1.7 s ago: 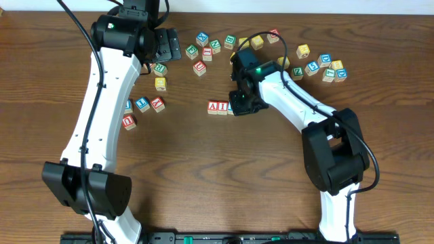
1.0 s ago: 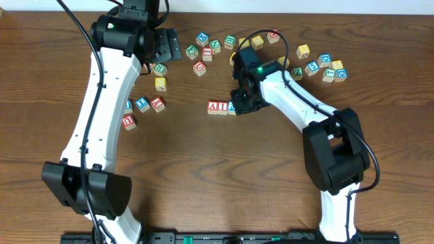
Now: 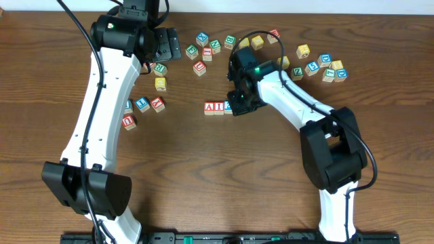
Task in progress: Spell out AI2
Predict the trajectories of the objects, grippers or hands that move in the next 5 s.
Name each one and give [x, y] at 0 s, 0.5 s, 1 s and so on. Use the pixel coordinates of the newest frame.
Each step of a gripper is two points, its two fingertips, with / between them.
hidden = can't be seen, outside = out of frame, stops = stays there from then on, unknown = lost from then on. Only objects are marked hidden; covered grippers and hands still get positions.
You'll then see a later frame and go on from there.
red letter A block: [209, 108] [209, 108] [209, 108] [209, 108] [209, 108] [209, 108] [212, 108] [214, 108] [218, 109] stops
red letter I block: [219, 108] [219, 108] [219, 108] [219, 108] [219, 108] [219, 108] [222, 108] [224, 108] [228, 108] stops
blue number 2 block: [229, 107] [229, 107] [229, 107] [229, 107] [229, 107] [229, 107] [232, 107] [234, 107] [237, 106] stops
robot's left gripper: [131, 52]/[168, 47] [155, 73]/[156, 73] [178, 101]/[179, 101] [184, 101]/[185, 101] [190, 108]/[191, 107] [201, 107]/[202, 107] [206, 107]/[207, 107] [207, 107]/[208, 107] [211, 107]/[212, 107] stops
robot's right gripper: [240, 109]/[240, 109] [250, 100]/[250, 100] [244, 101]/[244, 101] [241, 101]/[241, 101] [240, 105]/[240, 105] [238, 107]/[238, 107] [239, 108]/[239, 108] [244, 108]/[244, 108] stops

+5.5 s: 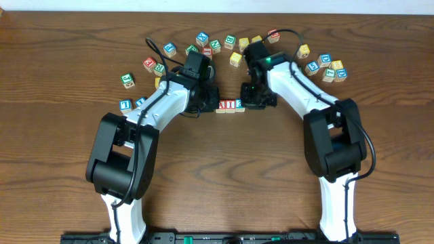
robot's left gripper: [213, 104]/[214, 104] [190, 102]/[191, 101] [146, 73]/[176, 65] [146, 73]/[176, 65] [146, 73]/[176, 65] [146, 73]/[176, 65] [146, 73]/[176, 65] [146, 73]/[176, 65] [146, 73]/[176, 65] [146, 73]/[176, 65] [135, 59]/[169, 57]
robot's right gripper: [252, 106]/[252, 106] [264, 99]/[264, 99] [274, 65]/[305, 63] [289, 67]/[331, 62] [319, 56]/[365, 55] [333, 93]/[378, 92] [321, 124]/[362, 122] [311, 139]/[348, 136] stops

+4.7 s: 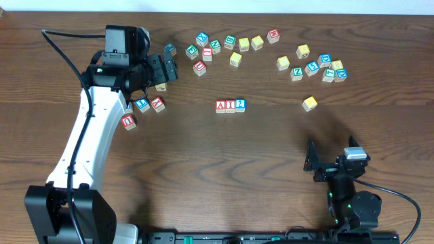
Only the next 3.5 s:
robot's left gripper: [143, 73]/[174, 65] [121, 67]/[159, 68] [105, 124]/[144, 125] [111, 139]/[148, 141] [107, 139]/[145, 139] stops

